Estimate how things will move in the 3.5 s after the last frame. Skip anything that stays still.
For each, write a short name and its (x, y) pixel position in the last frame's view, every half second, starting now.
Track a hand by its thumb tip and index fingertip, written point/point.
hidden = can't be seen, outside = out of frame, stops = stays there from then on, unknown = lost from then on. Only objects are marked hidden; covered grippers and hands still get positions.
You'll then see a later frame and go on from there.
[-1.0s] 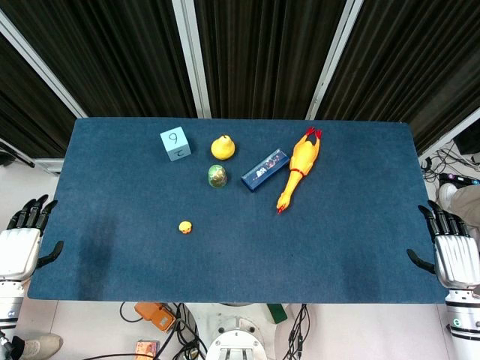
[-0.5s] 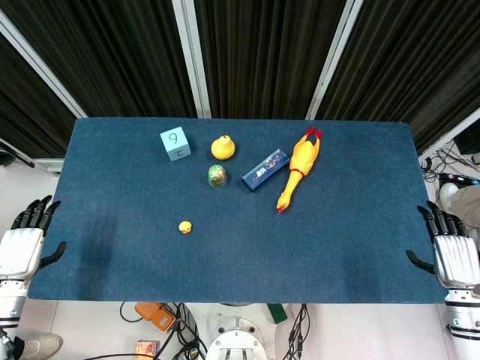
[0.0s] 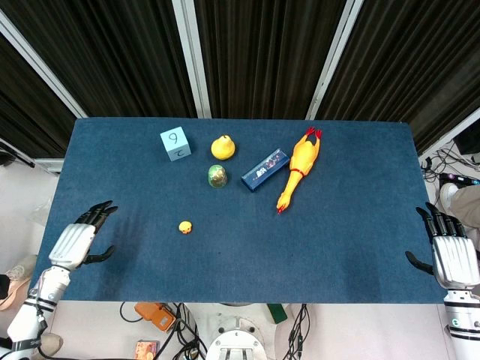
small yellow toy duck: (185, 227) (185, 227) (185, 227) (185, 227) (185, 227) (185, 227) (182, 228) (175, 214)
left robot hand: (114, 247)/(117, 208) (158, 236)/(167, 200) (168, 234)/(177, 208) (174, 239)/(183, 217) (183, 239)/(190, 221) (186, 235)/(192, 221) (184, 235)/(188, 223) (178, 221)/(182, 208)

